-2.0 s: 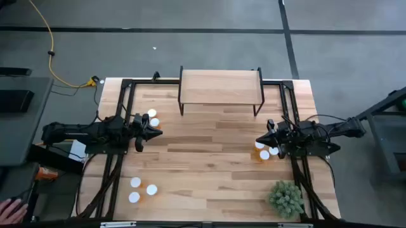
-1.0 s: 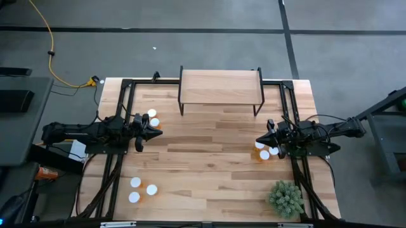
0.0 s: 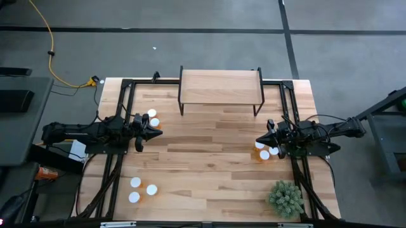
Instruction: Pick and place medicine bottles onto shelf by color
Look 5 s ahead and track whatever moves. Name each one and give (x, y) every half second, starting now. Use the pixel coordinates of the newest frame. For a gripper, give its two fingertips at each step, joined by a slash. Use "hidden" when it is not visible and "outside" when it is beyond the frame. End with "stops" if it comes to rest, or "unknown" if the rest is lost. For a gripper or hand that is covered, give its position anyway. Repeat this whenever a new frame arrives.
robot's left gripper: (163, 133)/(163, 133) (163, 133)/(163, 133) (163, 133)/(163, 133) (163, 133)/(163, 133) (163, 133)/(163, 133) (158, 112)/(158, 113) (151, 112)/(158, 120) (152, 116)/(161, 124) (151, 119)/(160, 125) (152, 120)/(161, 127) (153, 122)/(159, 126)

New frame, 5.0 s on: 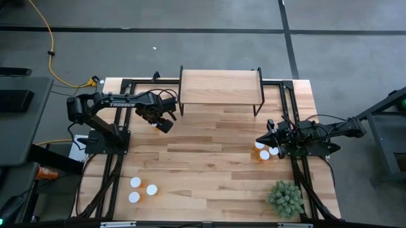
orange pill bottle with white cap: (156, 125) (154, 117) hidden hidden hidden hidden (188, 79) stops
robot's left gripper: (153, 122)/(159, 126) (155, 113)/(161, 117) (175, 84)/(180, 91) (186, 88)/(189, 96) (185, 80)/(188, 88) (184, 75)/(188, 82) (185, 73)/(191, 83) (185, 67)/(193, 77) (190, 64)/(198, 75) (182, 111)/(183, 123) (168, 114)/(168, 127)
robot's right gripper: (256, 140)/(256, 140) (256, 140)/(256, 140) (256, 140)/(256, 140) (256, 140)/(256, 140) (256, 140)/(256, 140) (256, 140)/(256, 140) (256, 140)/(256, 140) (256, 140)/(256, 140) (256, 140)/(256, 140) (256, 140)/(256, 140) (258, 131)/(258, 131)

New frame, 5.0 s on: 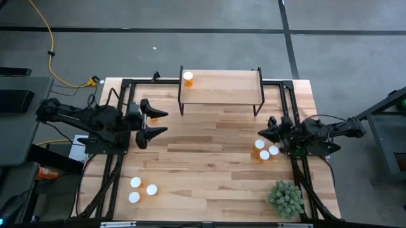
robot's left gripper: (168, 114)/(168, 127) (167, 117)/(167, 118) (166, 122)/(166, 122) stops
robot's right gripper: (258, 131)/(258, 131) (274, 113)/(274, 113) (267, 109)/(266, 108) (258, 139)/(262, 135) (264, 139)/(273, 134) (254, 147)/(263, 142) (254, 146)/(264, 140) (254, 145)/(266, 139) (254, 149)/(265, 142) (254, 152)/(264, 145) (256, 150)/(262, 146)

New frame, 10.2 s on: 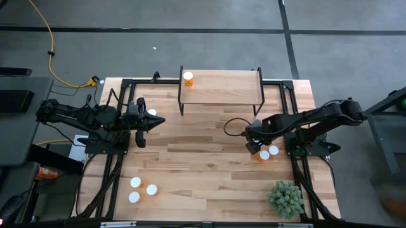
orange pill bottle with white cap: hidden (259, 145) (258, 143) (255, 140) (242, 132) (223, 122) (211, 115) (205, 109) stops
robot's left gripper: (165, 120)/(165, 120) (165, 120)/(165, 120) (165, 120)/(165, 120) (165, 120)/(165, 120) (165, 120)/(165, 120) (165, 120)/(165, 120) (165, 120)/(165, 120) (165, 120)/(165, 120) (166, 114)/(166, 114) (174, 110)/(174, 110) (182, 105)/(182, 105)
robot's right gripper: (254, 147)/(264, 140) (251, 144)/(261, 139) (253, 144)/(261, 140) (254, 144)/(260, 141) (238, 136)/(244, 132) (224, 123)/(229, 118) (209, 116)/(214, 110) (205, 112)/(210, 106) stops

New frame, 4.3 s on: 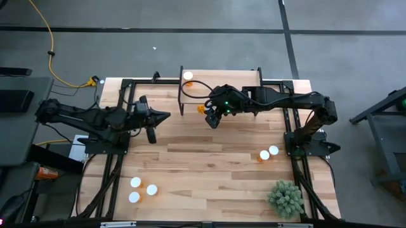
orange pill bottle with white cap: (204, 108) (204, 108) (204, 108) (203, 109) (203, 109) (202, 109) (200, 110) (200, 108) (195, 96) (190, 84) (188, 87)
robot's left gripper: (171, 114)/(171, 114) (179, 106)/(179, 106) (185, 102)/(185, 102) (189, 105)/(189, 105) (189, 102)/(189, 102) (189, 102)/(189, 102) (193, 105)/(193, 105) (198, 112)/(198, 112) (168, 102)/(168, 102) (155, 97)/(155, 97) (158, 98)/(158, 98)
robot's right gripper: (205, 112)/(210, 105) (205, 112)/(210, 106) (205, 112)/(209, 106) (205, 112)/(209, 106) (205, 113)/(209, 106) (202, 113)/(206, 106) (199, 112)/(203, 105) (198, 111)/(202, 104) (192, 97)/(196, 90) (187, 89)/(192, 84) (184, 87)/(190, 82)

